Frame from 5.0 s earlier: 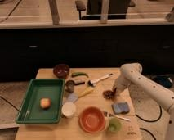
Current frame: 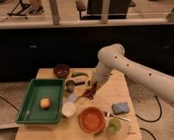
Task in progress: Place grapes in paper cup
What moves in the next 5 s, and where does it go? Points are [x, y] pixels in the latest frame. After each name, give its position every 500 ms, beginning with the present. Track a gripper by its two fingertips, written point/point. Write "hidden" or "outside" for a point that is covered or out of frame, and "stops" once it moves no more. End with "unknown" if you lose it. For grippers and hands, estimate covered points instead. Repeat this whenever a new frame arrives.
bunch of red grapes: [90, 93] [88, 94] [87, 95] [85, 97] [83, 98] [81, 99] [80, 101] [78, 102] [76, 104] [74, 105] [73, 106]
robot's right gripper: [94, 90]/[93, 89] [89, 91]/[88, 90] [86, 93]/[84, 92] [83, 95]/[82, 94] [80, 96]/[79, 95] [77, 97]/[76, 97] [76, 99]/[75, 99] [76, 101]/[74, 101] [75, 102]/[74, 101] [75, 102]/[74, 102] [75, 103]/[74, 103]

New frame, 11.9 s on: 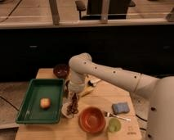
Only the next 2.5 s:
bunch of red grapes: [73, 106] [71, 107] [69, 109] [68, 110] [69, 109] [69, 108]
robot's right gripper: [74, 104]/[72, 103] [71, 105]/[70, 105] [73, 106]/[62, 107] [77, 106]/[55, 108] stops

